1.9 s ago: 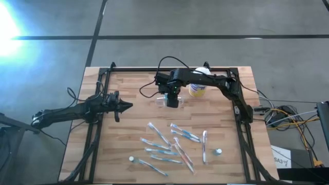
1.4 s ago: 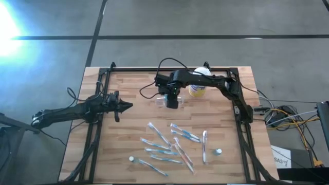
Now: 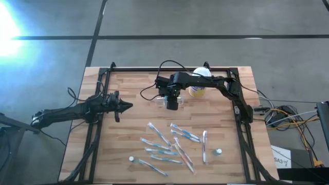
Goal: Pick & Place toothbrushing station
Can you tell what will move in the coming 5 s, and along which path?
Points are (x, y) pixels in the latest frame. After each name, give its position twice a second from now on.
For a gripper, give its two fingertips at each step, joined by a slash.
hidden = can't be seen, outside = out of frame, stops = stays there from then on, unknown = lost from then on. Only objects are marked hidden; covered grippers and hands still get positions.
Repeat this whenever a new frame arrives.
robot's right gripper: (170, 101)/(170, 98) (168, 100)/(169, 98) (167, 101)/(168, 98) (167, 102)/(167, 97) (169, 101)/(169, 95) (170, 96)/(170, 89) (170, 83)/(171, 75) (185, 80)/(186, 77) (195, 88)/(195, 88) (201, 95)/(201, 94) (199, 98)/(199, 98)

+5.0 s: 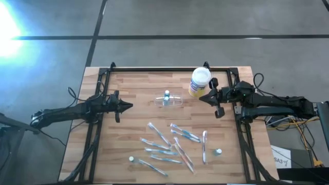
robot's right gripper: (199, 98)/(199, 98) (199, 100)/(199, 99) (212, 102)/(212, 102) (217, 102)/(217, 102) (213, 105)/(213, 105) (214, 98)/(214, 98) (215, 99)/(216, 99) (216, 107)/(216, 104) (219, 123)/(220, 117) (220, 137)/(222, 131) (219, 148)/(223, 142)

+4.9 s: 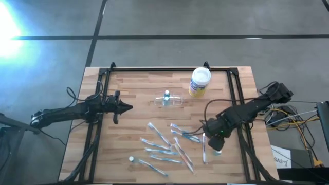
robot's right gripper: (219, 145)/(223, 139) (218, 150)/(223, 145) (219, 153)/(223, 148) (219, 153)/(224, 149) (217, 156)/(222, 152) (216, 156)/(222, 152) (217, 155)/(222, 150) (219, 152)/(221, 150) (211, 140)/(213, 137) (194, 110)/(195, 107) (185, 96)/(185, 93)

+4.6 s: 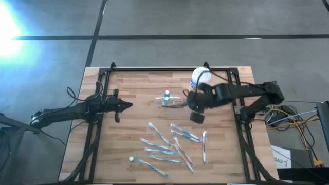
robot's right gripper: (192, 105)/(193, 103) (183, 95)/(184, 92) (176, 94)/(176, 91) (172, 90)/(172, 88) (175, 89)/(176, 87) (176, 89)/(176, 86) (176, 89)/(176, 86) (175, 89)/(176, 87) (175, 91)/(176, 88) (174, 91)/(175, 89) (170, 90)/(172, 88)

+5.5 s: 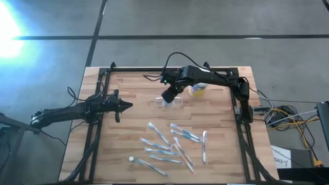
robot's right gripper: (172, 93)/(174, 91) (174, 94)/(176, 92) (174, 93)/(176, 91) (173, 93)/(176, 91) (175, 93)/(177, 92) (174, 93)/(176, 91) (173, 93)/(176, 92) (172, 93)/(176, 91) (170, 91)/(173, 88) (171, 89)/(171, 89) (173, 84)/(173, 84)

